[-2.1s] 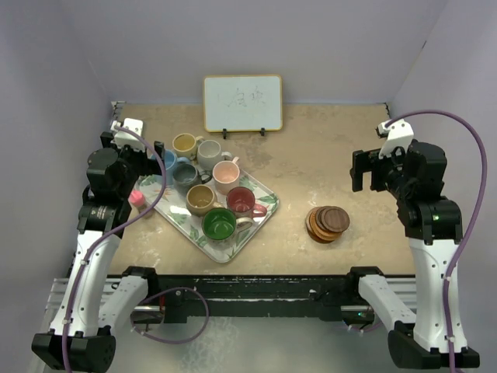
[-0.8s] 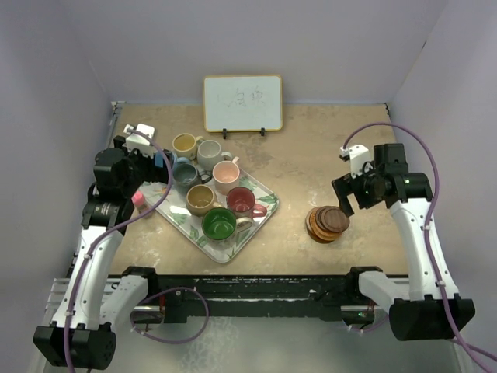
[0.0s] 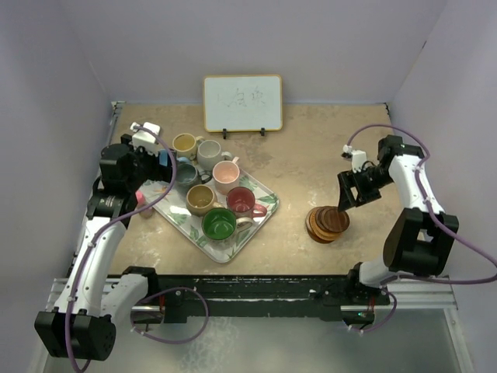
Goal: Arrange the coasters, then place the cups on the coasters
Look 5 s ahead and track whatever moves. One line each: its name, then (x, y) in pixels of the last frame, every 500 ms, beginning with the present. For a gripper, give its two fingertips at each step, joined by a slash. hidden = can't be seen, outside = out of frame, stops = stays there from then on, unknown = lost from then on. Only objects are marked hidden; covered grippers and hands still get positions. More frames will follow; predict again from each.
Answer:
dark walnut coaster: (335, 219) (335, 219) (335, 219) (335, 219) (333, 215) (333, 196) (324, 182) (312, 169) (304, 161) stops
robot's right gripper: (339, 210)/(354, 205) (339, 213)/(350, 211) (339, 215)/(346, 214) (340, 215)/(343, 215) (342, 209)/(343, 209) (342, 193)/(343, 193) (338, 173)/(339, 174) (319, 159)/(320, 160) (312, 156)/(313, 157) (325, 164)/(334, 168) (336, 204)/(346, 202)

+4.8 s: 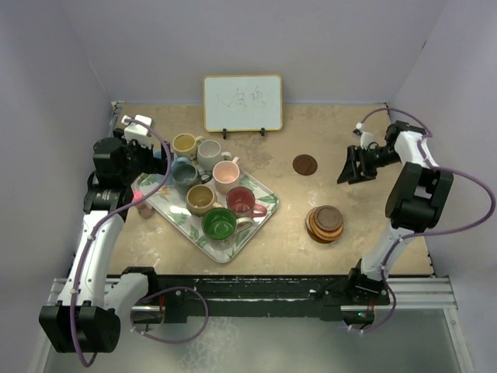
dark walnut coaster: (328, 218) (328, 218) (328, 218) (329, 206) (329, 194) (329, 181) (328, 162) (326, 152) stops
robot's right gripper: (337, 182)/(347, 182) (336, 213)/(346, 210) (335, 214)/(342, 212) (334, 215)/(336, 214) (334, 202)/(335, 202) (339, 178)/(339, 178) (339, 159)/(339, 159) (336, 152)/(339, 153) (339, 156)/(350, 160) (317, 180)/(329, 176) (307, 180)/(319, 173)

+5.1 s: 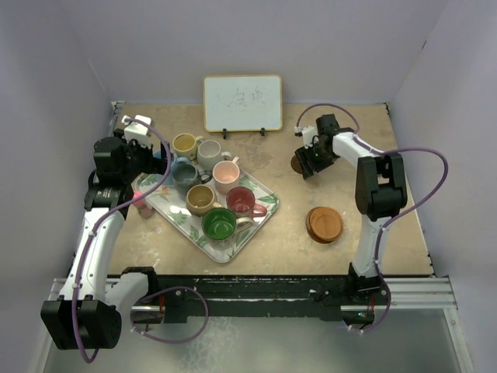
dark walnut coaster: (303, 163) (298, 156) stops
light orange wooden coaster: (328, 223) (328, 223) (328, 223) (328, 223) (328, 223) (328, 223) (330, 222) (341, 219) (368, 216) stops
robot's right gripper: (305, 178)/(317, 171) (303, 167)/(313, 162) (302, 167)/(314, 161) (324, 175)/(336, 168) (330, 221)/(338, 215) (330, 221)/(337, 216) (338, 220)/(341, 218) (347, 213)/(347, 213) (353, 205)/(354, 205) (363, 214)/(385, 208) (363, 221)/(385, 215)

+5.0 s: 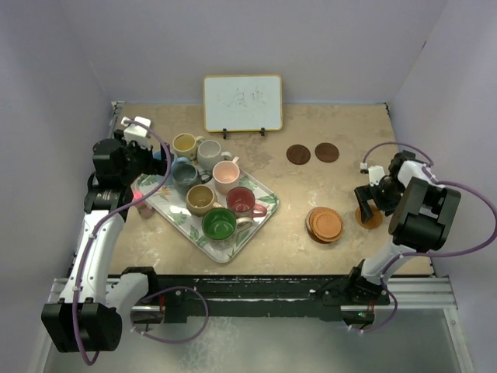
light orange wooden coaster: (368, 216) (364, 215) (357, 212) (350, 206) (349, 205) (349, 205) (341, 195) (332, 182) stops
robot's right gripper: (363, 221)/(385, 215) (358, 222)/(377, 213) (349, 207)/(360, 200) (341, 198)/(353, 191) (343, 200)/(356, 193) (337, 205)/(347, 199) (328, 193)/(338, 187) (320, 178)/(331, 172) (319, 178)/(330, 171) (326, 182)/(342, 169) (328, 229)/(342, 208)

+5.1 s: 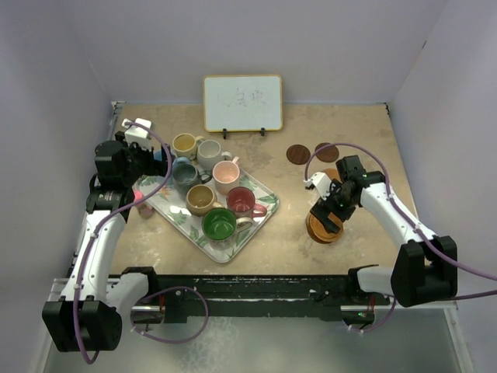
light orange wooden coaster: (327, 224) (327, 224) (328, 222) (324, 219) (312, 203) (302, 184) (300, 182) (298, 185) (298, 193) (295, 197) (294, 198)
woven rattan coaster: (325, 223) (325, 223) (327, 222) (326, 219) (314, 203) (305, 185) (307, 183) (312, 187) (322, 190) (329, 201) (321, 209)
woven rattan coaster: (325, 223) (325, 223) (330, 212) (334, 205) (335, 204) (335, 204) (335, 204) (335, 204) (344, 204) (359, 204) (362, 204)
grooved brown wooden coaster: (323, 224) (323, 224) (327, 216) (330, 209) (330, 208) (330, 207) (330, 207) (330, 207) (340, 209) (346, 210) (346, 211)
grooved brown wooden coaster: (322, 225) (322, 225) (322, 225) (322, 225) (322, 225) (322, 225) (322, 225) (322, 225) (322, 225) (323, 231) (323, 238)
robot's right gripper: (327, 230)/(341, 210) (324, 233)/(336, 211) (319, 223)/(328, 209) (316, 213)/(318, 210) (305, 197)/(306, 195) (298, 173)/(300, 173) (301, 173)/(304, 173) (306, 177)/(311, 178) (315, 180)/(317, 181) (321, 192)/(322, 192) (321, 206)/(322, 206)

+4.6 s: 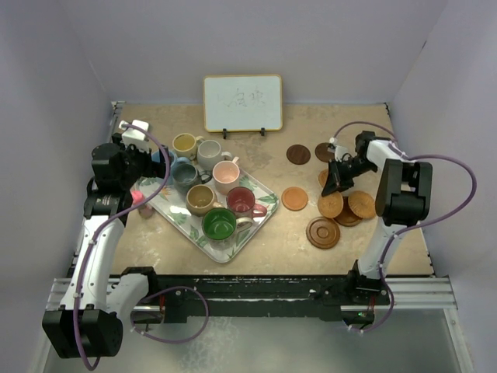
light orange wooden coaster: (294, 198) (294, 198) (294, 198) (296, 194) (300, 188) (303, 183) stops
woven rattan coaster: (330, 204) (319, 211) (307, 218) (305, 215) (306, 209) (307, 203) (308, 204) (309, 209) (310, 213) stops
grooved brown wooden coaster: (323, 232) (323, 239) (322, 246) stops
robot's right gripper: (322, 195)/(323, 195) (317, 207)/(318, 207) (297, 213)/(298, 213) (291, 195)/(292, 195) (302, 181)/(303, 181) (298, 190)/(298, 189) (293, 198)/(294, 198) (301, 202)/(304, 201) (301, 203)/(307, 199) (303, 195)/(310, 189) (306, 220)/(313, 213)

